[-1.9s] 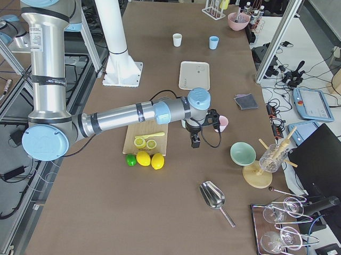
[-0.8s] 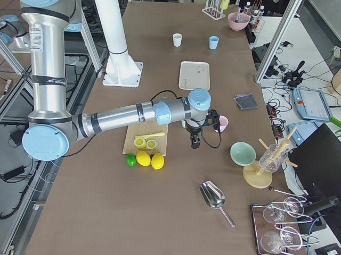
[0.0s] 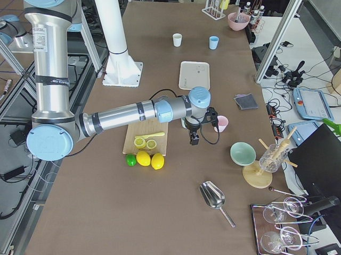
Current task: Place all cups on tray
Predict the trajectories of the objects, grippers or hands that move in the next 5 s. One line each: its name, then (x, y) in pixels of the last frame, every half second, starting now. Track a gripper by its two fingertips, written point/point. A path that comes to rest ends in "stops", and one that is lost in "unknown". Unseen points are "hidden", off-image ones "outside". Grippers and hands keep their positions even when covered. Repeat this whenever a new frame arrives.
light green cup: (186, 121) (186, 121) (186, 121) (186, 121) (186, 119) (188, 103) (191, 87) (192, 77) stops
white cup: (177, 40) (177, 40) (177, 40) (177, 40) (177, 40) (177, 40) (177, 40) (177, 40) (177, 40) (182, 45) (188, 52)
robot's left gripper: outside/(192, 0) outside/(192, 1) outside/(192, 1) outside/(192, 1) outside/(192, 2) (189, 7)/(190, 10) (183, 21)/(184, 24) (179, 29)/(179, 33) (178, 34)/(178, 36) (181, 38)/(181, 38) (190, 43)/(190, 43)
robot's right gripper: (187, 127)/(192, 142) (187, 122)/(191, 137) (190, 115)/(192, 128) (189, 118)/(190, 130) (189, 122)/(189, 126) (197, 104)/(197, 104) (197, 83)/(197, 84) (194, 80)/(194, 80) (194, 75)/(193, 81) (202, 74)/(200, 86) (212, 94)/(211, 108)

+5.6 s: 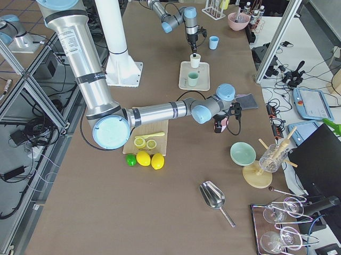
pink cup: (221, 124) (220, 124) (220, 124) (219, 121) (217, 108) (215, 95) (210, 86) (204, 82) stops
light blue cup: (214, 43) (214, 43) (214, 43) (214, 43) (214, 43) (214, 43) (214, 44) (215, 47) hidden hidden (204, 69)
robot's left gripper: (195, 55)/(195, 55) (194, 56)/(195, 60) (194, 48)/(195, 53) (203, 29)/(203, 34) (212, 27)/(212, 33) (215, 31)/(216, 37) (213, 40)/(213, 42) (215, 43)/(215, 44) (209, 53)/(209, 54) (204, 62)/(205, 62) (205, 58)/(206, 61)
robot's right gripper: (215, 116)/(216, 130) (219, 120)/(220, 134) (219, 125)/(219, 134) (218, 127)/(218, 130) (220, 109)/(220, 109) (211, 90)/(210, 90) (203, 84)/(202, 84) (202, 82)/(202, 84) (206, 77)/(204, 87) (207, 78)/(205, 89) (213, 80)/(211, 91)

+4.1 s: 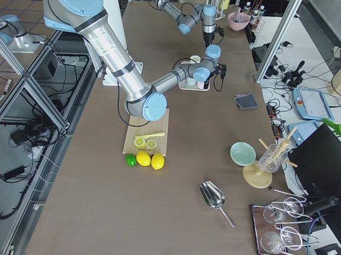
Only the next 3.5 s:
robot's left gripper: (208, 56)/(208, 56) (204, 63)/(204, 63) (206, 52)/(207, 55) (204, 20)/(203, 26) outside/(197, 0) outside stops
robot's right gripper: (206, 77)/(205, 88) (207, 78)/(205, 89) (216, 83)/(214, 95) (219, 105)/(218, 120) (215, 130)/(216, 146) (211, 138)/(214, 156) (204, 134)/(207, 151) (204, 132)/(207, 148)

